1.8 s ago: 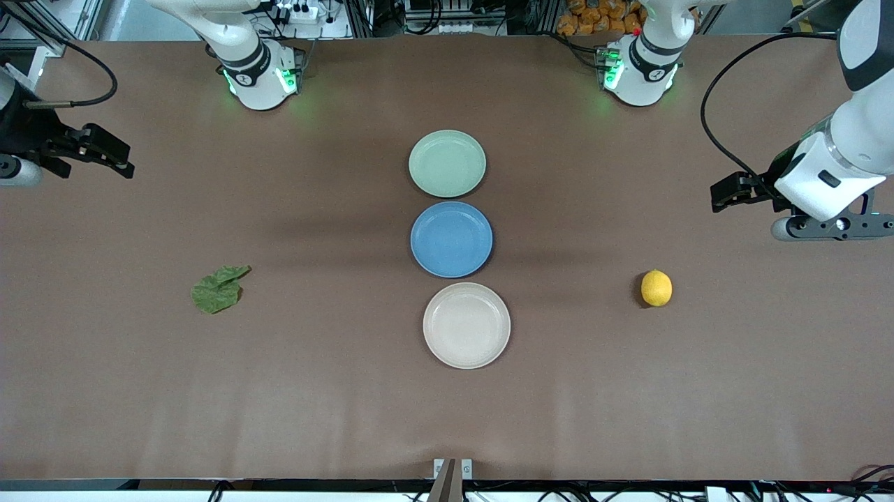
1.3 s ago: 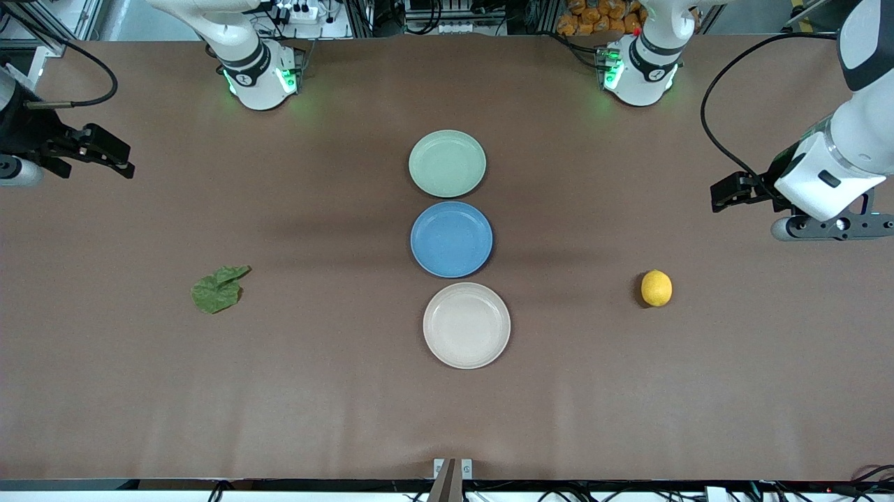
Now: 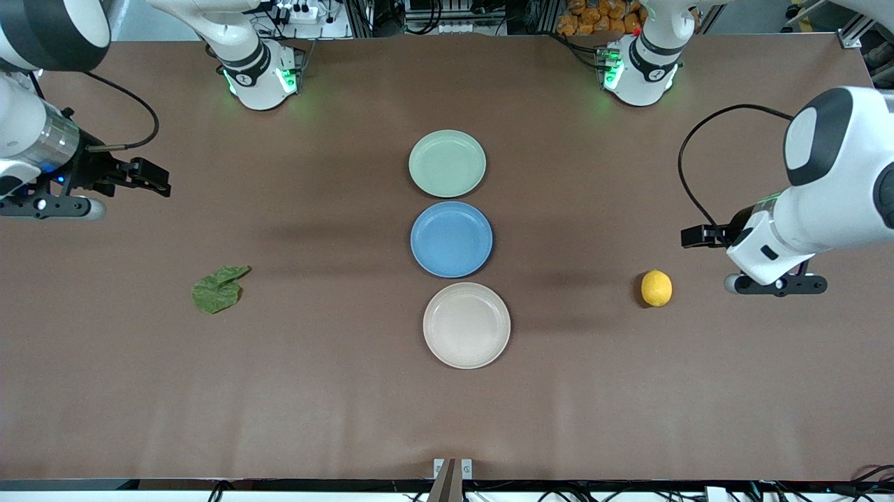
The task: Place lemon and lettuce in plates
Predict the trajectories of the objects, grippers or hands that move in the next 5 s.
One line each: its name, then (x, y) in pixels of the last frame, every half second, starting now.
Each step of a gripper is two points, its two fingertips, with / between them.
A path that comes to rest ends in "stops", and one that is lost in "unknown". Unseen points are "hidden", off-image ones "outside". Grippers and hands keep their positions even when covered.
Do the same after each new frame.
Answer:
yellow lemon: (657, 289) (657, 289) (657, 289) (657, 289) (657, 289) (657, 289) (657, 289) (657, 289) (652, 292) (646, 296) (639, 300)
robot's left gripper: (686, 243)/(736, 242) (670, 264)/(716, 264) (659, 279)/(703, 279) (643, 287)/(684, 287) (640, 290)/(678, 291) (640, 293)/(678, 294) (634, 293)/(670, 294) (631, 294)/(667, 295) (638, 295)/(669, 296) (639, 298)/(660, 299) (622, 307)/(645, 310)
robot's right gripper: (115, 191)/(167, 191) (126, 207)/(173, 208) (142, 226)/(186, 227) (145, 242)/(187, 243) (156, 263)/(198, 254) (164, 280)/(202, 265) (181, 286)/(217, 271) (193, 287)/(228, 273) stops

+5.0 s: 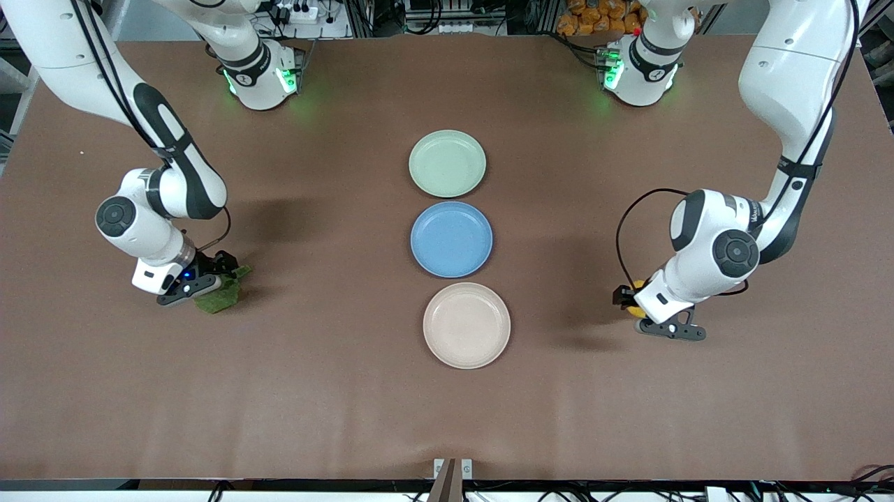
yellow lemon: (640, 300) (614, 302) (583, 300) hidden hidden (494, 321) (479, 323) (478, 328) (474, 337) (466, 339) (465, 336)
green lettuce leaf: (219, 289) (219, 290) (219, 295) (217, 296) (223, 283) (243, 268) (310, 245) (367, 210) (406, 180) (424, 172) (437, 176)
robot's left gripper: (622, 307)/(645, 310) (598, 310)/(622, 315) (566, 309)/(591, 317) (530, 308)/(554, 318) (493, 317)/(515, 328) (475, 328)/(497, 338) (460, 329)/(482, 339) (462, 330)/(483, 340) (458, 327)/(493, 342) (459, 329)/(494, 343) (479, 326)/(516, 338)
robot's right gripper: (198, 291)/(232, 276) (203, 291)/(235, 277) (212, 291)/(222, 286) (208, 291)/(213, 289) (190, 275)/(195, 273) (239, 262)/(244, 261) (311, 234)/(315, 234) (366, 203)/(371, 203) (412, 165)/(417, 166) (428, 159)/(432, 160) (435, 166)/(451, 170)

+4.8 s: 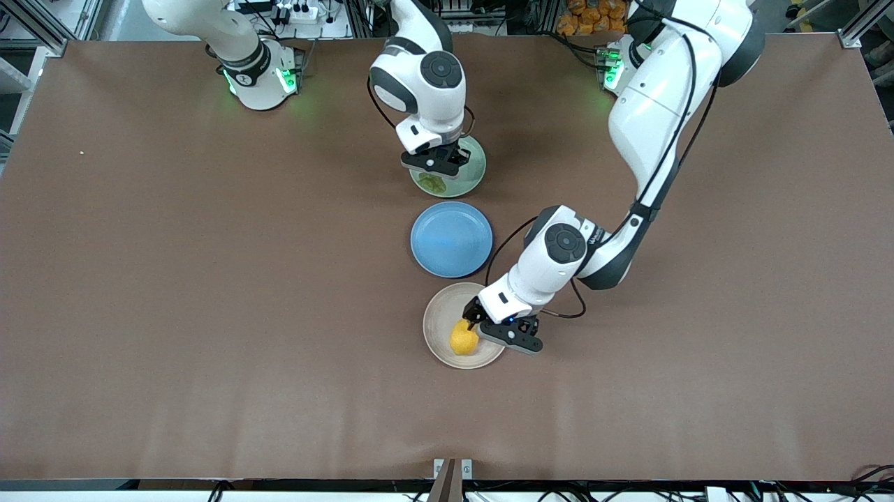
robot's left gripper: (468, 328)/(505, 341) (498, 320)/(537, 332) (554, 315)/(597, 325) (640, 320)/(686, 322) (660, 318)/(707, 318) (708, 302)/(764, 301) (725, 276)/(780, 273) (718, 256)/(774, 252) (680, 240)/(739, 239) (686, 238)/(746, 244) (693, 240)/(754, 244)
robot's right gripper: (438, 167)/(445, 169) (426, 163)/(458, 171) (403, 192)/(439, 199) (359, 230)/(397, 235) (298, 265)/(337, 267) (256, 275)/(295, 277) (232, 264)/(270, 261) (234, 233)/(273, 228) (219, 227)/(260, 222) (169, 214)/(218, 208) (117, 189)/(175, 182)

